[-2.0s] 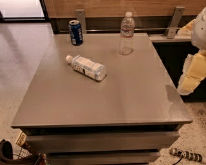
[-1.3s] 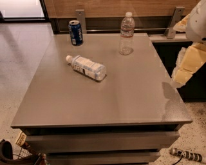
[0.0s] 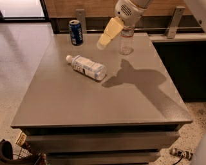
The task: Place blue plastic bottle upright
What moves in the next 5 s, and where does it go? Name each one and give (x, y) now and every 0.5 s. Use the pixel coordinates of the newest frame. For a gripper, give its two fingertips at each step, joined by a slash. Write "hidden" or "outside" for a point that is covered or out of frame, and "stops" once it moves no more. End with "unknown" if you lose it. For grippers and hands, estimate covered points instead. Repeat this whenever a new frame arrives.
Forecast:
robot gripper: (100, 48)/(124, 26) (92, 46)/(118, 27) (88, 53)/(117, 31) (84, 58)/(115, 35) (79, 59)/(108, 34) (74, 61)/(104, 36) (73, 64)/(102, 40) (73, 68)/(103, 45) (72, 72)/(101, 50) (73, 76)/(98, 58) (78, 76)/(94, 62)

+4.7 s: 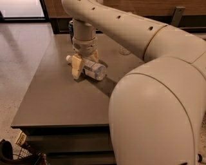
plastic bottle with blue and white label: (87, 68) (87, 68) (88, 66) (92, 62) (95, 59) (102, 49) (104, 44) (103, 42) (97, 41) (89, 41) (85, 43)
robot gripper: (76, 78)/(96, 62) (79, 76)/(93, 63) (83, 73)/(95, 61) (86, 70)/(98, 58) (89, 66)/(101, 55) (95, 57)/(107, 47) (97, 52)/(107, 43) (96, 51)/(104, 41) (88, 49)/(96, 39) (80, 48)/(88, 38) (76, 49)/(84, 40)

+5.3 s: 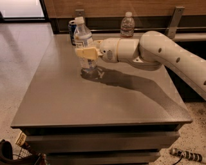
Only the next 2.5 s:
plastic bottle with blue and white label: (85, 46) (84, 48) (85, 50) (87, 52) stops
robot gripper: (76, 52)/(84, 43) (76, 54)/(84, 44) (77, 57)/(85, 46) (78, 59)/(88, 48) stops

